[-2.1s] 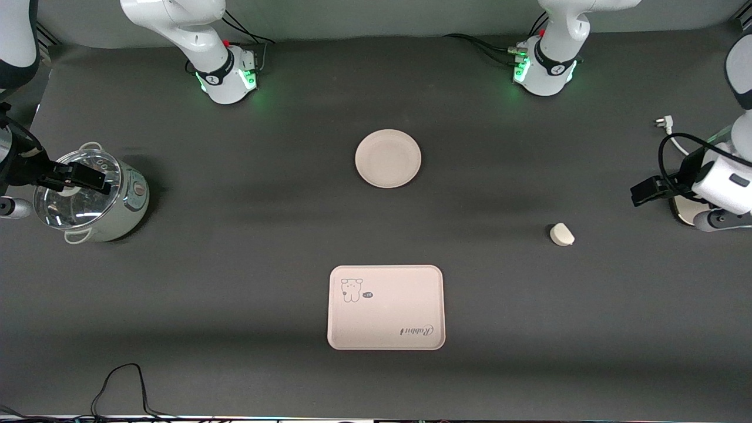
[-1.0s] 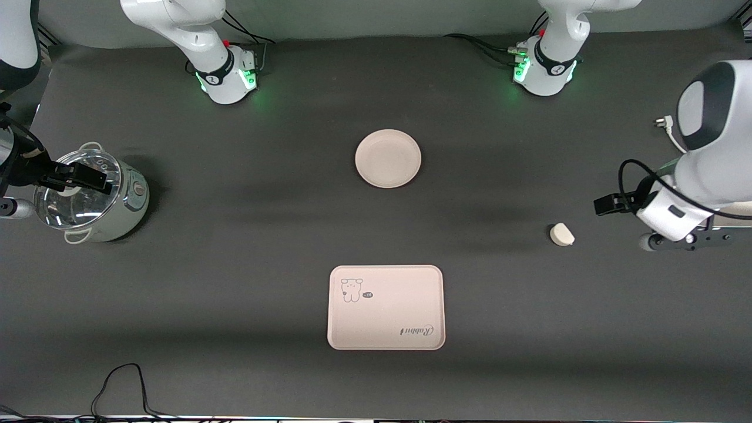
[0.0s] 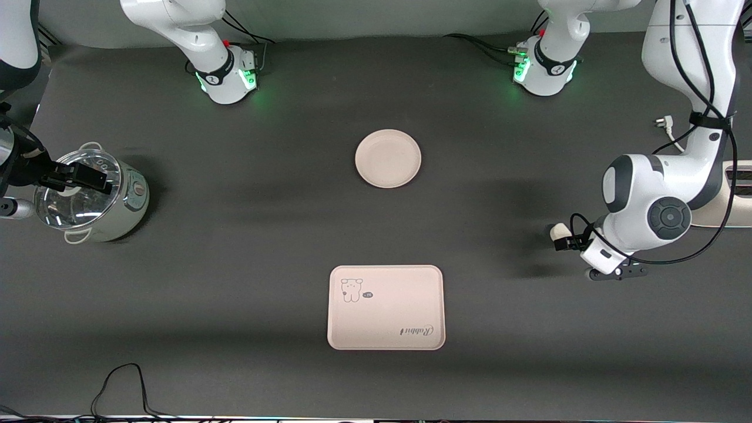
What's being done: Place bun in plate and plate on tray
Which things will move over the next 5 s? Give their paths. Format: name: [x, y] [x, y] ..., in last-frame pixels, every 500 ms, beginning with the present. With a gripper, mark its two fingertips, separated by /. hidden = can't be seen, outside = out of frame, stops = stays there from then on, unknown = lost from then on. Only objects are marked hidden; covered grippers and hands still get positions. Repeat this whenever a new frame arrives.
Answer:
small white bun: [562, 235] [562, 235] [564, 230] [580, 213] [589, 179] [548, 163] hidden hidden hidden hidden [397, 170]
robot's left gripper: [561, 246]/[594, 243] [555, 241]/[583, 236] [555, 239]/[571, 235] [575, 221]/[584, 219] [609, 177]/[622, 175] [496, 162]/[508, 159] [420, 164]/[429, 161] [402, 166]/[410, 164] [390, 167]/[399, 164] [383, 170]/[412, 161] [461, 190]/[499, 176]
robot's right gripper: [66, 187]/[109, 190] [66, 187]/[109, 190] [66, 187]/[109, 190] [67, 187]/[109, 190] [67, 187]/[109, 190] [67, 187]/[109, 190] [67, 187]/[109, 190] [67, 187]/[109, 190] [67, 187]/[109, 190] [67, 187]/[109, 190] [89, 185]/[132, 184]

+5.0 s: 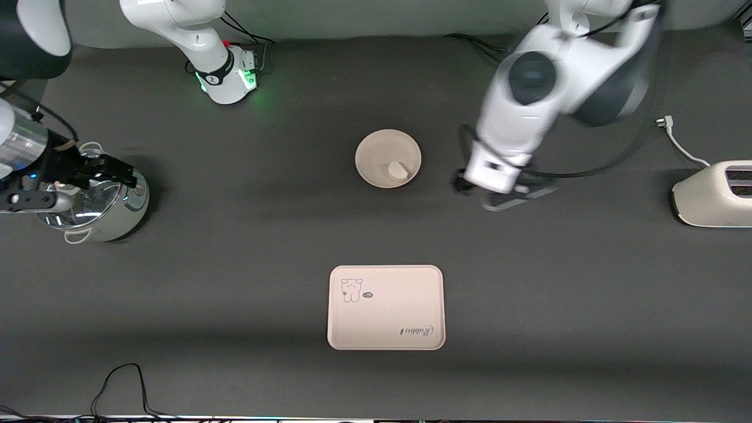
small white bun: [397, 170] [397, 170] [397, 170] [397, 170] [397, 170] [397, 170] [397, 170] [397, 170] [394, 175] [387, 186] [378, 193]
round beige plate: [388, 159] [388, 159] [388, 159] [388, 159] [388, 159] [388, 159] [388, 159] [388, 159] [388, 162] [388, 172] [382, 177]
robot's left gripper: [464, 191]/[502, 177] [595, 209]/[638, 195] [674, 192]/[723, 181] [653, 175]/[701, 166] [644, 171]/[691, 162] [644, 168]/[691, 159] [644, 167]/[691, 158] [643, 162]/[691, 153] stops
robot's right gripper: [90, 185]/[133, 184] [143, 171]/[185, 165] [246, 145]/[288, 142] [314, 116]/[353, 113] [330, 138]/[364, 135] [337, 162]/[367, 160] [342, 176]/[369, 174] [343, 174]/[370, 172] [352, 175]/[361, 175] [355, 174]/[357, 174] [346, 177]/[347, 177]

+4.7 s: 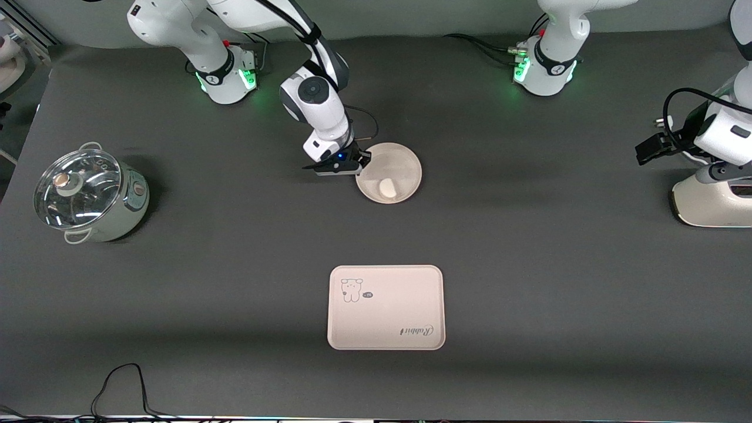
small white bun: [387, 188] [375, 195] [384, 192] [384, 249] [392, 305] [391, 320] stops
round beige plate: [389, 173] [378, 179] [387, 175] [389, 229] [396, 284] [395, 300] stops
robot's right gripper: [356, 174]/[357, 174] [342, 176]/[344, 176] [347, 174]/[348, 174] [347, 224]/[349, 224] [354, 280]/[356, 281] [357, 295]/[359, 295] [356, 295]/[358, 295] [349, 293]/[366, 296] [300, 259]/[336, 263] [172, 204]/[212, 203] [91, 189]/[134, 184]

